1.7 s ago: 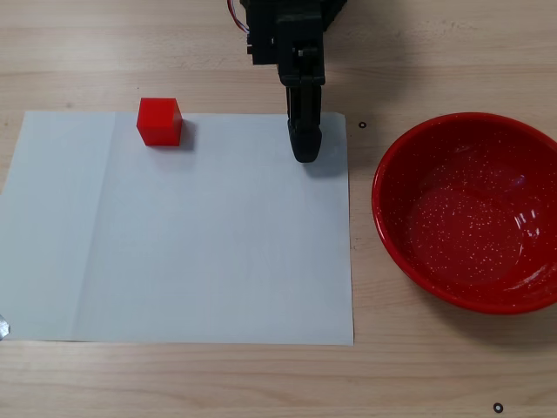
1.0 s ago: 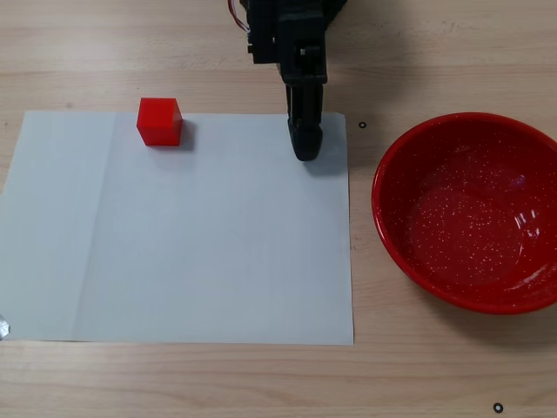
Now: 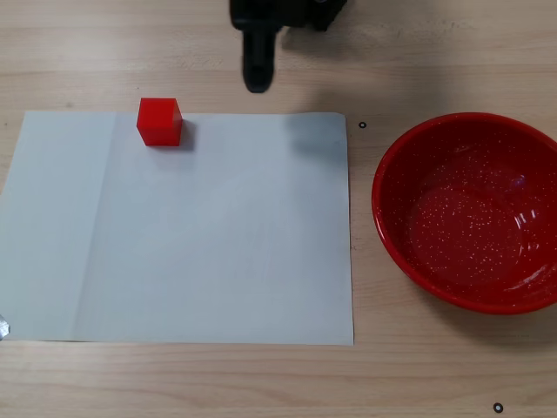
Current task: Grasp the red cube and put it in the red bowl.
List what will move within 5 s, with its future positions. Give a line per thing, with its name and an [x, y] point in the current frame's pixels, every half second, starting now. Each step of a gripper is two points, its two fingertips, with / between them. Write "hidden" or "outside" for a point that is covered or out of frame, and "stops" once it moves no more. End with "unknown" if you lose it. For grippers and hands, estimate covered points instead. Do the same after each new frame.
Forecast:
black robot gripper: [258, 90]/[259, 84] [217, 91]/[224, 61] [177, 92]/[188, 38] [146, 107]/[161, 33] [137, 137]/[157, 53] [146, 156]/[163, 69] [153, 172]/[168, 84] [152, 177]/[166, 90] [151, 182]/[164, 95] stops

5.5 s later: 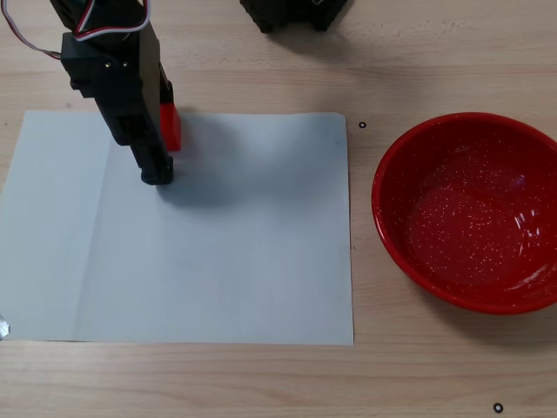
red cube: [160, 127] [161, 132] [231, 130] [319, 128] [405, 142] [476, 189] [491, 252] [486, 252] stops
black robot gripper: [158, 180]/[164, 110] [161, 167]/[164, 112] [240, 163]/[226, 109] [337, 162]/[305, 104] [430, 175]/[383, 121] [500, 206]/[444, 165] [500, 209]/[442, 176] [441, 165]/[432, 159] [326, 145]/[323, 138] [289, 154]/[289, 146] [279, 165]/[280, 157]

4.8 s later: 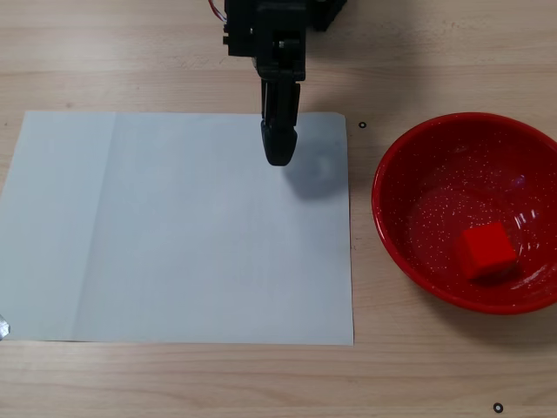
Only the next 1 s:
black robot gripper: [278, 163]/[279, 155] [279, 169]/[280, 161] [297, 164]/[297, 157]

